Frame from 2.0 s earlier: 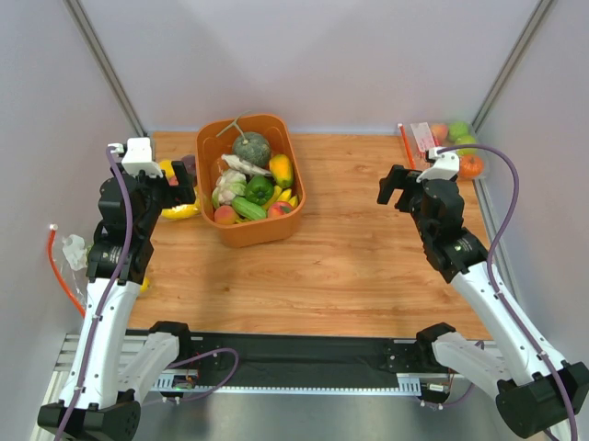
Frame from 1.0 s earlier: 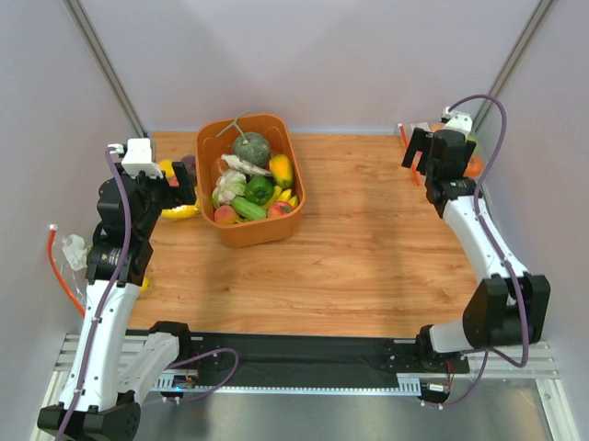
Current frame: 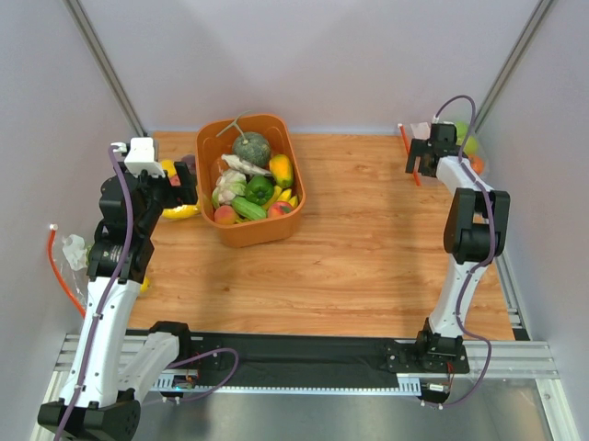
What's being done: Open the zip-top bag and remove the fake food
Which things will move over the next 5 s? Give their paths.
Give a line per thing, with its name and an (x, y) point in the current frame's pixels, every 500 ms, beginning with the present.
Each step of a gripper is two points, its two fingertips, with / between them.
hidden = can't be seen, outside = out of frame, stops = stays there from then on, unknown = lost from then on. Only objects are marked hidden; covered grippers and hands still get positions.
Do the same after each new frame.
clear zip-top bag with orange zipper: (444, 152) (445, 152) (447, 152) (443, 155) (423, 163) (393, 183) (376, 202) (365, 216) (363, 220) stops
red-orange bell pepper: hidden hidden hidden hidden hidden (387, 211) (370, 226) (362, 241) stops
small orange pumpkin: (470, 165) (471, 165) (474, 165) (474, 166) hidden (388, 224) (371, 241) (362, 258) (362, 264) stops
pink peach: hidden (439, 132) (441, 132) (441, 134) hidden hidden (364, 219) (362, 225) (361, 228) stops
green apple: (458, 130) (458, 130) (459, 130) (456, 136) (442, 153) hidden hidden hidden hidden hidden hidden
robot's left gripper: (157, 174)/(194, 174) (157, 174)/(194, 174) (157, 174)/(194, 174) (157, 174)/(194, 174) (171, 174)/(206, 177) (209, 179)/(240, 189) (282, 198)/(308, 213) (324, 185)/(350, 197) (344, 177)/(369, 186) (363, 180)/(374, 184) (364, 189)/(364, 189)
robot's right gripper: (415, 170)/(444, 174) (415, 183)/(442, 184) (424, 181)/(437, 181) (428, 187)/(428, 187) (402, 175)/(402, 176) (374, 191)/(374, 191) (370, 205)/(370, 205) (362, 236)/(362, 236) (361, 244)/(361, 244) stops

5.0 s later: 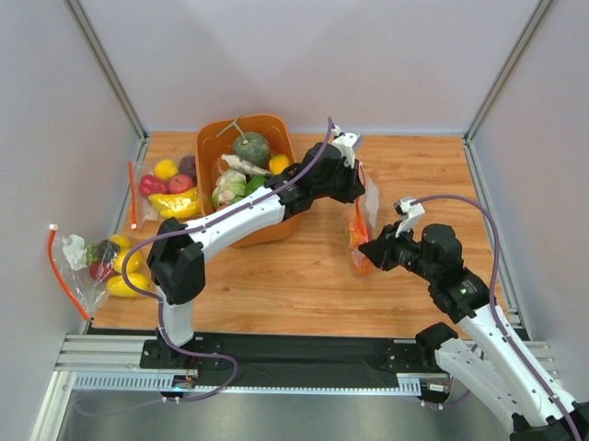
clear zip-top bag with orange zipper: (363, 220) (356, 221) (348, 225) (343, 224) (352, 224) (368, 222) (356, 236) (340, 251) (329, 261) (316, 271) (305, 280)
red-orange bell pepper: (359, 243) (357, 247) (346, 250) (343, 251) (351, 248) (366, 243) (354, 254) (340, 267) (330, 275) (318, 282) (309, 289)
small orange pumpkin: (364, 263) (360, 265) (347, 266) (345, 264) (357, 265) (375, 265) (364, 276) (350, 290) (335, 298) (318, 303) (302, 307)
pink peach: (358, 229) hidden hidden hidden hidden (360, 223) (338, 237) (312, 253) (299, 264) (288, 274) (280, 283)
green apple: hidden hidden hidden hidden hidden hidden hidden (292, 254) (283, 259) (268, 268) (256, 275)
green pear: hidden hidden hidden hidden hidden (358, 242) (341, 256) (321, 272) (308, 282) (295, 290) (283, 296)
robot's left gripper: (364, 190)/(364, 190) (353, 189)/(353, 189) (354, 192)/(354, 192) (346, 193)/(346, 193) (344, 196)/(348, 196) (317, 197)/(340, 211) (280, 202)/(300, 227) (278, 204)/(296, 234) (303, 212)/(310, 234) (305, 243)/(305, 243) (299, 255)/(299, 255)
robot's right gripper: (359, 246)/(361, 245) (358, 223)/(381, 215) (331, 225)/(357, 213) (337, 217)/(360, 210) (358, 212)/(358, 212) (367, 205)/(368, 205) (347, 206)/(347, 206) (336, 225)/(336, 225) (338, 238)/(338, 238) (336, 243)/(337, 233) (327, 255)/(332, 233)

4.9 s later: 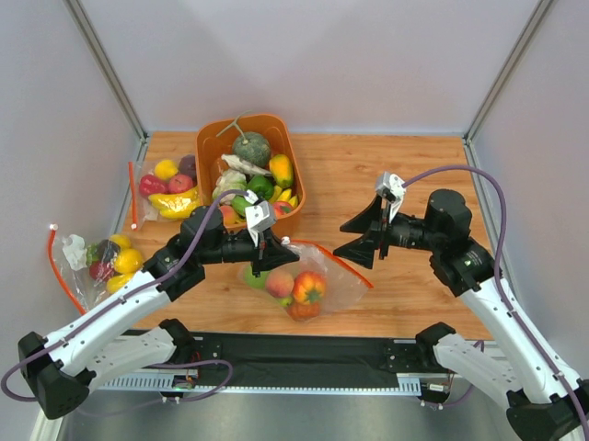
clear zip-top bag with orange zipper: (306, 279) (302, 284) (299, 288) (298, 288) (298, 288) (297, 288) (293, 289) (289, 289) (291, 292) stops
red-orange bell pepper: (309, 288) (307, 293) (306, 299) (306, 299) (306, 300) (306, 301) (301, 303) (296, 305) (297, 307) stops
small orange pumpkin: (304, 307) (296, 307) (289, 308) (288, 308) (288, 308) (287, 309) (281, 310) (275, 311) stops
green apple: (257, 276) (254, 273) (252, 271) (252, 272) (252, 272) (252, 273) (247, 273) (242, 273) (247, 271) (251, 270) (251, 270)
green pear: (284, 297) (277, 295) (270, 293) (270, 293) (270, 292) (271, 292) (265, 292) stops
robot's left gripper: (299, 256)/(299, 256) (299, 265)/(299, 265) (296, 272)/(296, 272) (296, 271)/(296, 271) (296, 271)/(296, 271) (295, 270)/(295, 270) (290, 267)/(290, 267) (288, 266)/(288, 266) (291, 262)/(293, 272) (295, 265)/(295, 265) (293, 262)/(293, 262)
robot's right gripper: (333, 250)/(339, 228) (307, 258)/(311, 237) (295, 258)/(297, 246) (290, 258)/(290, 249) (288, 257)/(288, 255) (288, 254)/(288, 252) (288, 252)/(289, 251) (290, 254)/(290, 252) (291, 256)/(291, 255) stops

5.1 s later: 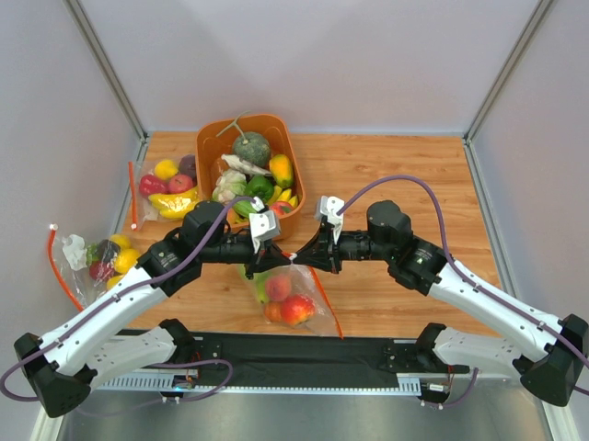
clear zip-top bag with orange zipper: (291, 293) (286, 284) (281, 274) (280, 260) (272, 249) (269, 244) (273, 246) (275, 253) (283, 258) (286, 260) (287, 262)
red-orange bell pepper: (296, 310) (294, 300) (293, 290) (294, 276) (289, 263) (285, 255) (290, 257) (293, 264) (298, 269) (300, 272) (302, 274)
small orange pumpkin: (276, 310) (273, 302) (273, 297) (280, 287) (276, 279) (274, 273) (277, 274) (275, 274) (279, 277) stops
pink peach: (278, 287) (274, 279) (272, 271) (274, 258) (268, 249) (261, 244) (266, 246) (270, 251) (277, 254) (280, 256) (282, 256)
green apple: (250, 270) (247, 267) (241, 262) (245, 257) (239, 253) (234, 251) (237, 252) (237, 250) (240, 251) stops
green pear: (262, 289) (259, 283) (258, 279) (263, 274) (259, 268) (255, 263) (259, 264) (255, 263) (259, 263) stops
robot's left gripper: (291, 260)/(291, 260) (285, 251)/(285, 251) (277, 239)/(277, 239) (262, 223)/(262, 223) (247, 213)/(247, 213) (237, 209)/(237, 209) (247, 214)/(247, 214) (271, 231)/(271, 231) (274, 234)/(274, 234) (277, 238)/(277, 238) (279, 239)/(279, 239)
robot's right gripper: (293, 258)/(293, 256) (295, 256)/(296, 254) (301, 253)/(301, 252) (309, 254)/(310, 252) (320, 252)/(321, 251) (328, 249)/(329, 248) (327, 257)/(338, 245) (315, 250)/(331, 231) (311, 250)/(327, 232) (306, 255)/(321, 237) (292, 257)/(300, 245)

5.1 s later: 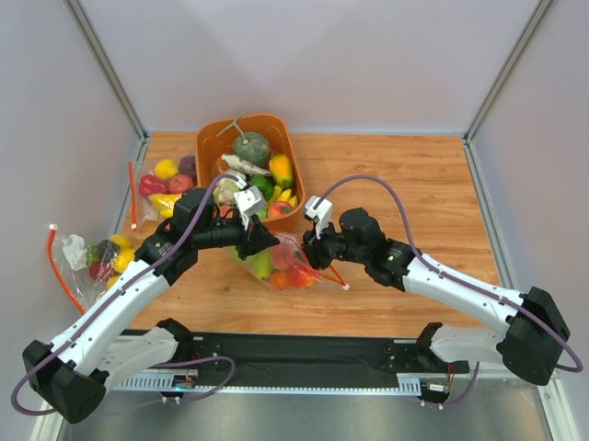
clear zip-top bag with orange zipper: (287, 262) (297, 256) (313, 250) (326, 244) (329, 243) (333, 243) (333, 244) (331, 246) (319, 250) (305, 256) (309, 258)
red-orange bell pepper: (302, 274) (314, 271) (328, 263) (337, 252) (339, 251) (341, 252) (339, 256) (335, 258) (319, 264) (301, 273) (304, 276)
small orange pumpkin: (282, 279) (296, 279) (318, 273) (339, 264) (342, 263) (347, 262) (349, 262) (345, 266) (328, 277) (313, 290) (323, 291)
pink peach: (282, 256) (294, 256) (308, 253) (315, 247) (317, 246) hidden hidden hidden (302, 249) (281, 259) (288, 263)
green apple: (244, 253) (258, 252) (283, 245) (308, 232) (312, 231) (315, 228) (315, 228) hidden (301, 233) (285, 245) (295, 249)
green pear: (262, 266) (276, 266) (293, 256) (305, 241) (306, 239) hidden hidden hidden hidden (303, 262) (313, 264)
robot's left gripper: (278, 238)/(279, 241) (264, 221)/(272, 234) (285, 210)/(293, 222) (289, 227)/(300, 235) (290, 241)/(304, 248) (307, 241)/(323, 245) (304, 234)/(322, 237) (315, 238)/(315, 238) (294, 235)/(294, 235) (282, 242)/(282, 242) (286, 248)/(286, 248)
robot's right gripper: (293, 254)/(297, 249) (313, 230)/(313, 230) (323, 219)/(323, 219) (321, 220)/(321, 220) (320, 219)/(320, 219) (318, 226)/(318, 226) (318, 231)/(318, 231) (323, 230)/(323, 230) (328, 214)/(328, 214) (337, 211)/(337, 211) (342, 220)/(342, 220)

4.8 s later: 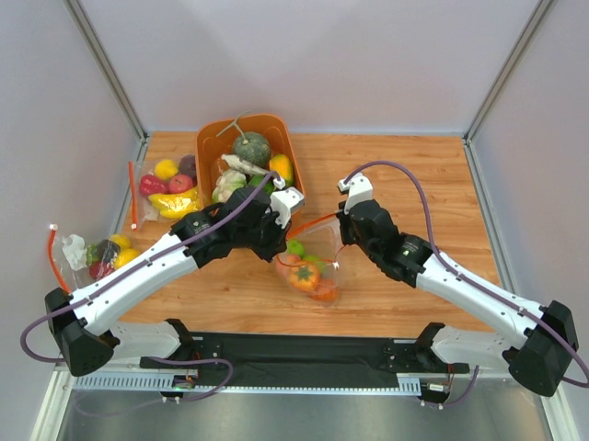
clear zip-top bag with orange zipper: (308, 258) (309, 258) (306, 259) (305, 262) (303, 271) stops
red-orange bell pepper: (304, 276) (305, 276) (306, 273) (315, 277) (321, 278) (323, 278) (323, 269) (322, 261) (314, 233) (343, 177) (302, 174)
small orange pumpkin: (323, 290) (322, 291) (301, 295) (302, 299) (303, 299) (298, 300) (300, 303) stops
pink peach: (287, 264) (289, 262) (284, 259) (284, 263) (275, 268) (274, 267) (280, 268) stops
green apple: (294, 249) (296, 248) (297, 243) (300, 250) (299, 265) (301, 264) (303, 261) (306, 259) (304, 260) stops
green pear: (312, 264) (313, 265) (305, 268) (295, 276) (293, 277) (290, 278) (295, 280) (300, 282) stops
robot's left gripper: (286, 248)/(286, 248) (290, 245)/(290, 245) (296, 233)/(296, 233) (294, 242)/(294, 242) (293, 253)/(293, 253) (294, 248)/(294, 248) (295, 250)/(295, 250) (293, 249)/(293, 249) (291, 247)/(291, 247) (289, 246)/(289, 246) (287, 244)/(287, 244)
robot's right gripper: (342, 219)/(342, 219) (332, 218)/(347, 211) (307, 233)/(316, 224) (304, 258)/(313, 250) (307, 279)/(323, 266) (309, 284)/(330, 270) (314, 287)/(328, 279) (314, 271)/(330, 263) (306, 249)/(320, 240) (333, 189)/(350, 183) (296, 174)/(308, 167)

